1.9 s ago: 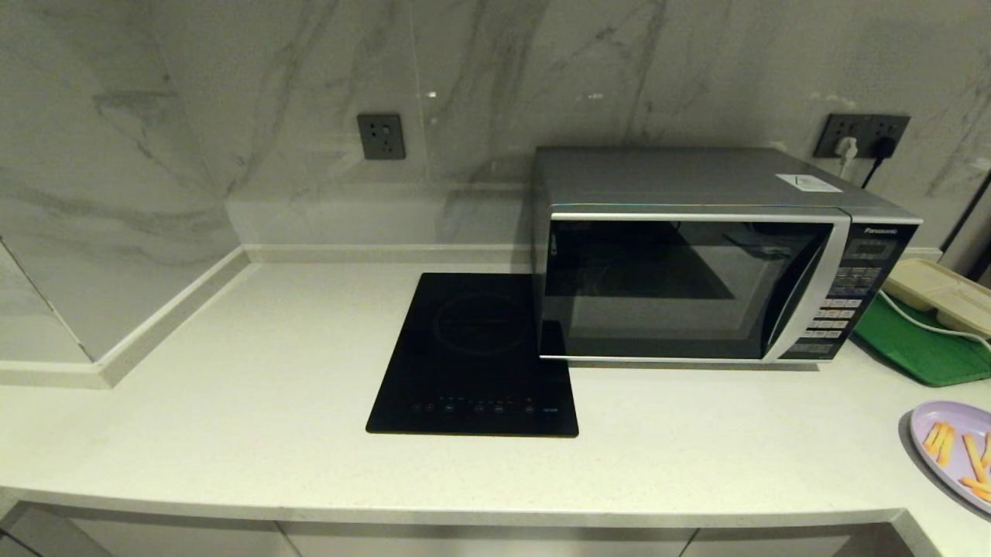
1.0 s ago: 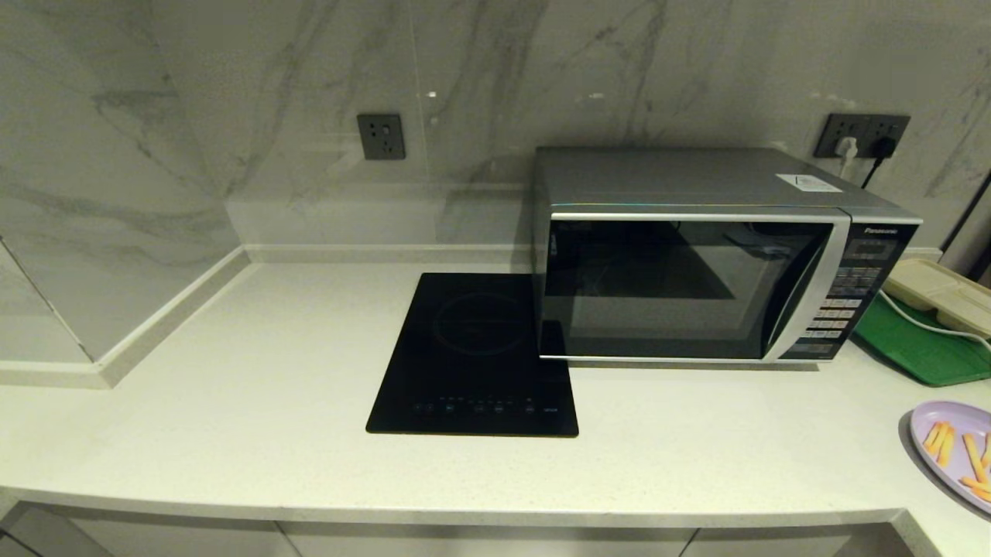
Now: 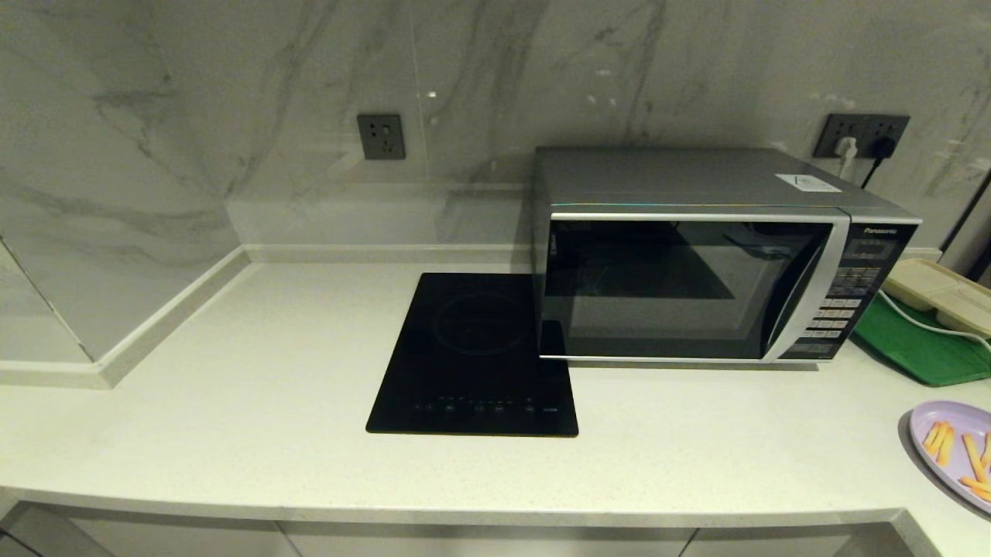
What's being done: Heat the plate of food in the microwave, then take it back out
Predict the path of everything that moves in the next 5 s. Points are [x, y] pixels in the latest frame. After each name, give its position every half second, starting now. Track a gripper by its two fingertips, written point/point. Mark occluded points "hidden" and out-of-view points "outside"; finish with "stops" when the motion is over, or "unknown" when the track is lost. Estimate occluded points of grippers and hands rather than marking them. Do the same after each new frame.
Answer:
robot's right gripper: outside outside [852, 284]/[968, 296] [759, 312]/[841, 324] [771, 314]/[847, 326] [782, 308]/[859, 322] [797, 303]/[876, 319] [800, 301]/[879, 317] [807, 310]/[892, 327] [810, 311]/[897, 329] [815, 316]/[901, 335]

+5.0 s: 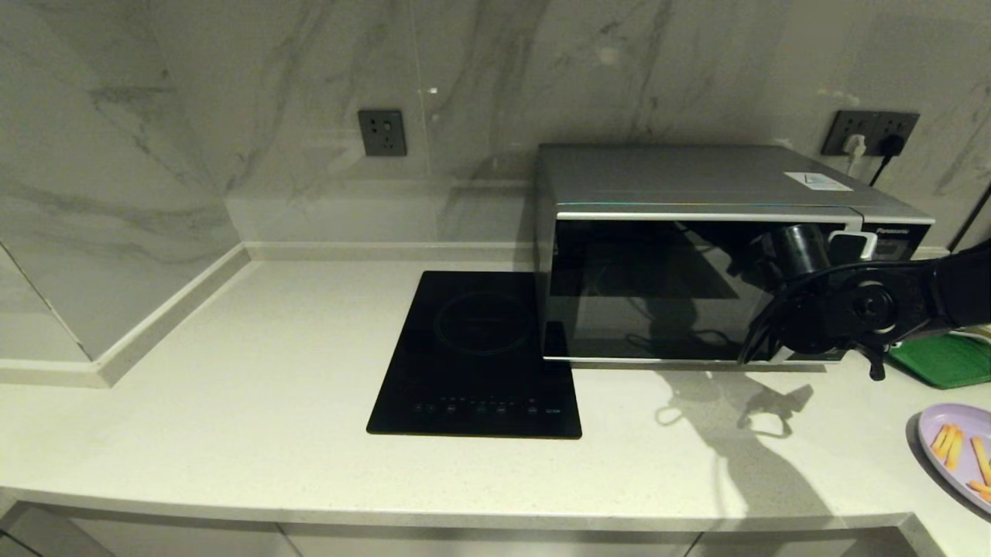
microwave door: [689, 288] [699, 291] [712, 303] [712, 303] [712, 303] [712, 303] [712, 303] [714, 304] [719, 309] [726, 321] [728, 323]
robot's right gripper: [815, 316]/[901, 335] [828, 316]/[915, 338] [824, 336]/[921, 359] [757, 328]/[832, 340] [832, 219]/[835, 220] [844, 164]/[846, 165] [822, 188]/[824, 188] [820, 216]/[822, 217] [821, 229]/[823, 230] [861, 231]/[863, 232] [875, 220]/[878, 221]

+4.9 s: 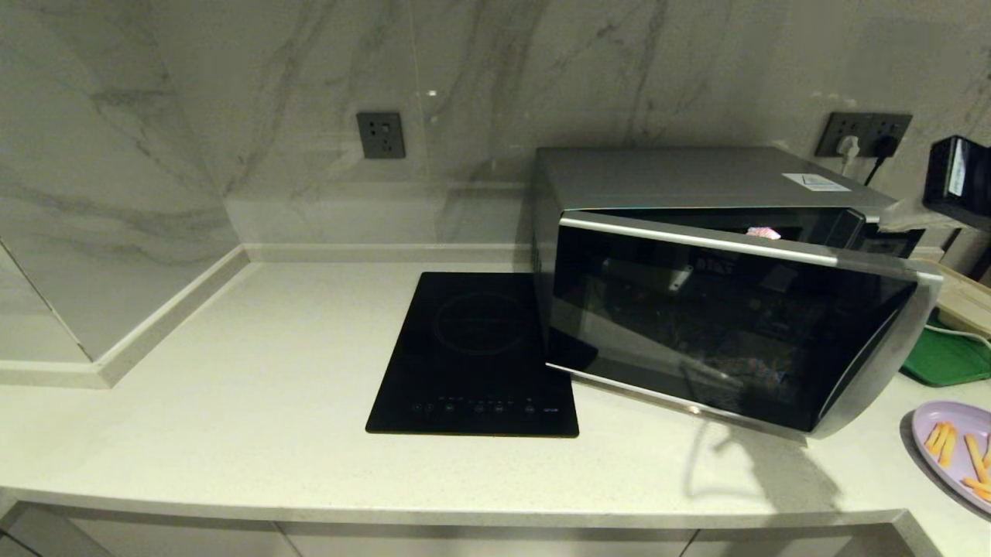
microwave door: [728, 323] [728, 323] [731, 330] [732, 360] [704, 402] [626, 428] [576, 436] stops
robot's right gripper: [878, 222]/[880, 223] [847, 228]/[849, 229] [837, 258]/[839, 259] [846, 288]/[848, 288] [852, 334]/[854, 334] [759, 369]/[761, 367] [632, 373]/[634, 371] [610, 388]/[612, 386] [621, 387]/[623, 385] [789, 380]/[791, 380] outside

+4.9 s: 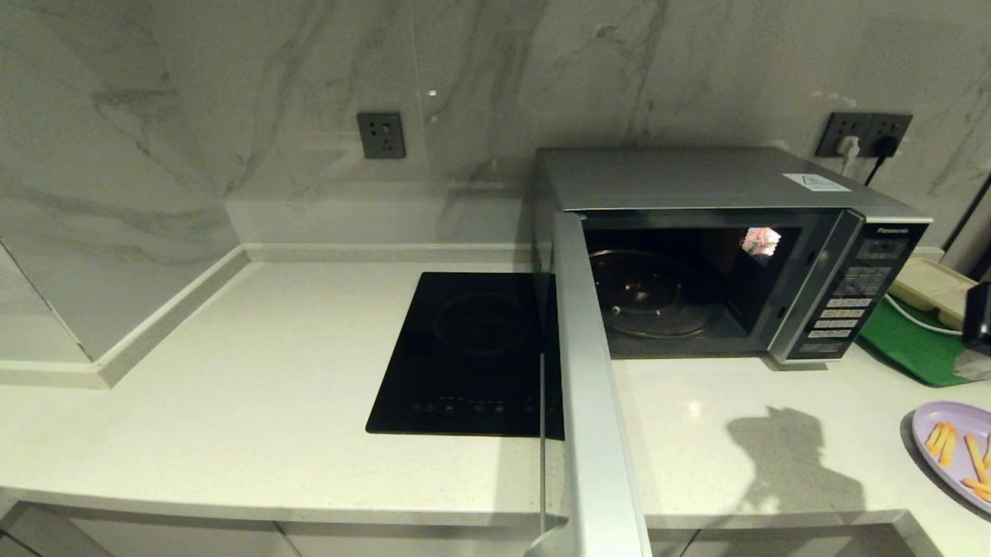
robot's right gripper: [958, 368]/[961, 369] outside outside outside outside outside outside outside outside outside outside

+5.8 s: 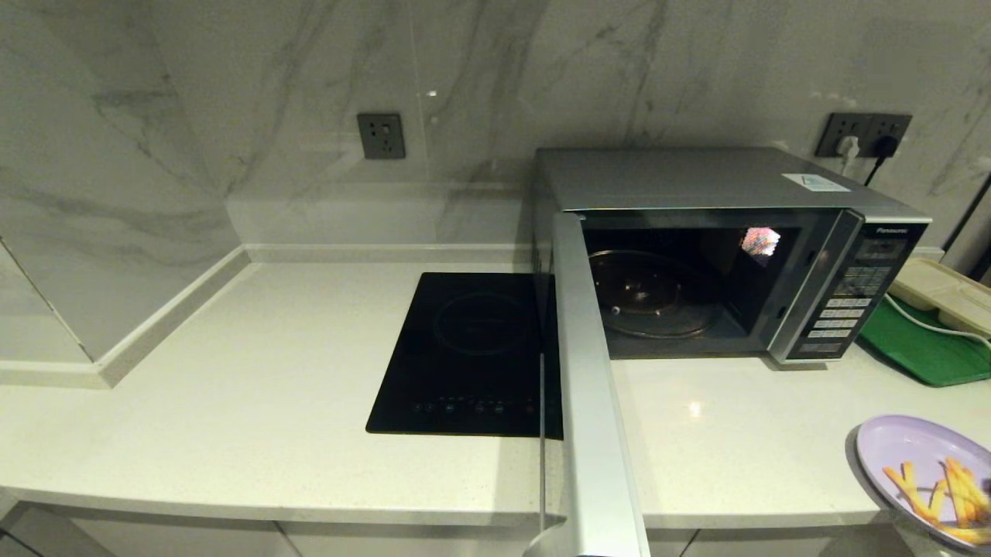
purple plate of fries: [945, 480] [884, 465] [805, 426] [742, 371] [694, 324] [670, 301] [658, 295] [654, 293] stops
robot's right gripper: outside [973, 520]/[975, 522] [885, 478]/[887, 480] [802, 412]/[803, 414] [749, 362]/[750, 364] [715, 339]/[716, 341] [699, 329]/[700, 331] [693, 327]/[694, 328] [691, 324]/[692, 325] [691, 328]/[692, 329] [688, 318]/[696, 332]

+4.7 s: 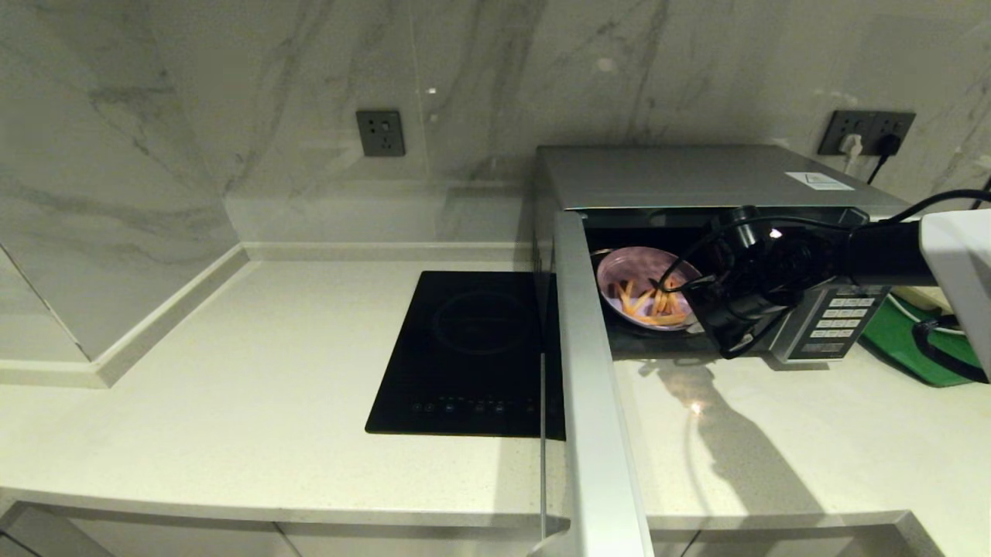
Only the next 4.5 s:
microwave door: [578, 436] [578, 436] [578, 436] [578, 436] [578, 436] [578, 436] [578, 436] [578, 436] [589, 435] [638, 426]
robot's right gripper: [691, 328]/[692, 329] [685, 310]/[700, 334] [692, 282]/[718, 324] [725, 306]/[755, 343] [771, 267]/[773, 268] [671, 315]/[674, 315] [576, 337]/[579, 336] [532, 363]/[535, 362] [534, 388]/[537, 387] [588, 402]/[591, 400]

